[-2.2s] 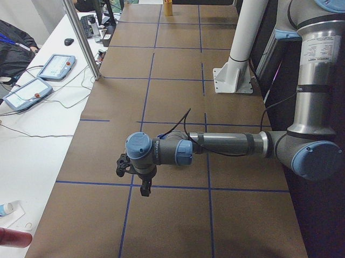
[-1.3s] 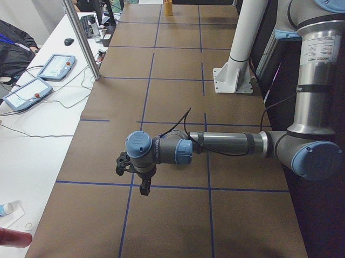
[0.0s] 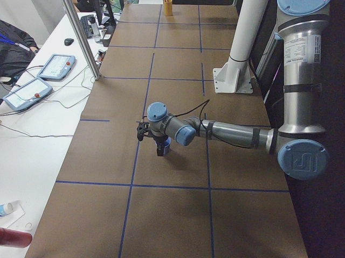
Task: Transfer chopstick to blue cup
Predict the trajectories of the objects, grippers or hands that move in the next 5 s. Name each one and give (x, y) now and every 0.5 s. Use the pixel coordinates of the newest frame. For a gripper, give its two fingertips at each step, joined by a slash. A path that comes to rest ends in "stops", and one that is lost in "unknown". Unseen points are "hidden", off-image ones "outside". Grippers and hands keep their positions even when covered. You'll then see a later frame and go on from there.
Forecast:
blue cup: (164, 145) (164, 145) (163, 142) (163, 134) (163, 94) (165, 78) (167, 71) (168, 72) stops
robot's left gripper: (162, 154)/(163, 139) (165, 155)/(166, 140) (165, 152)/(166, 143) (163, 138)/(163, 138) (162, 97)/(162, 96) (168, 72)/(168, 71) (169, 73)/(169, 73) (170, 74)/(170, 72) (166, 74)/(165, 64) (162, 72)/(160, 61) (158, 74)/(156, 63)

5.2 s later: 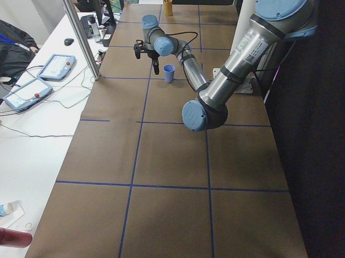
robot's left gripper: (157, 75)/(156, 64) (157, 75)/(156, 64) (158, 78)/(157, 67) (156, 83)/(155, 72) (156, 83)/(155, 72) (156, 84)/(155, 72) (156, 84)/(156, 72) (156, 86)/(155, 74) (148, 102)/(150, 90) (135, 132)/(141, 118) (124, 158)/(134, 142)
robot's right gripper: outside outside outside outside outside outside outside outside outside outside (153, 15)/(153, 15)

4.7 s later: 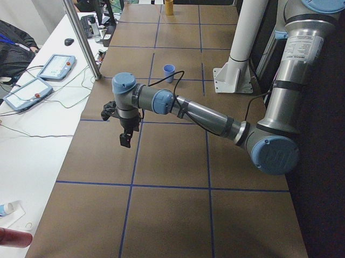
pink chopstick: hidden hidden (161, 47) (164, 54) (167, 61) (164, 69) stops
robot's left gripper: (129, 146)/(137, 131) (123, 161)/(133, 146) (122, 163)/(132, 147) (122, 163)/(132, 147) (122, 163)/(132, 147) (123, 162)/(132, 146) (122, 165)/(132, 148) (125, 171)/(134, 154) (127, 176)/(135, 158) (130, 178)/(138, 161) (134, 186)/(141, 167)
robot's right gripper: (152, 4)/(153, 3) (154, 23)/(154, 23) (153, 39)/(153, 39) (159, 50)/(159, 49) (161, 53)/(161, 52) (161, 54)/(161, 48) (159, 32)/(160, 25) (161, 12)/(161, 7) (166, 5)/(166, 0) (168, 6)/(169, 1) (169, 5)/(170, 2)

